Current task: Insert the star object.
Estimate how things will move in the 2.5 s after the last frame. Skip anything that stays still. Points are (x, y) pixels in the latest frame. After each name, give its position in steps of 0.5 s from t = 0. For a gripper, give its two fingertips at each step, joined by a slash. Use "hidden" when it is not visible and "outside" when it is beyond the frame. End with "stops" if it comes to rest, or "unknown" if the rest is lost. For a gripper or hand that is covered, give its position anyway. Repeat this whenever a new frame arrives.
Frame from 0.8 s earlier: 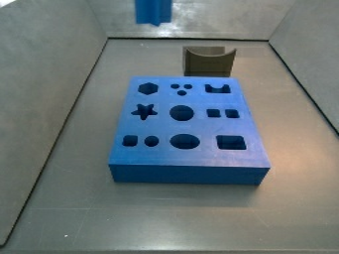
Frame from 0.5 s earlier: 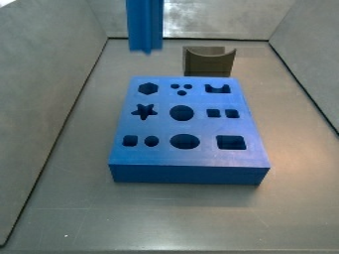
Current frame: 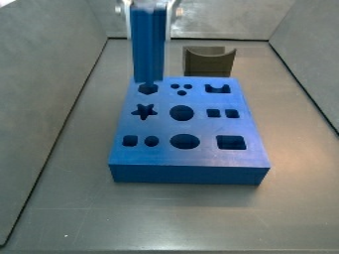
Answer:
blue star peg: (148, 47) (147, 73) (143, 85) (141, 88) (140, 93) (139, 99)
robot gripper: (130, 39)/(168, 41) (130, 68)/(164, 69) (127, 81)/(160, 82) (126, 81)/(157, 86) (125, 86)/(156, 93) (125, 92)/(155, 99)

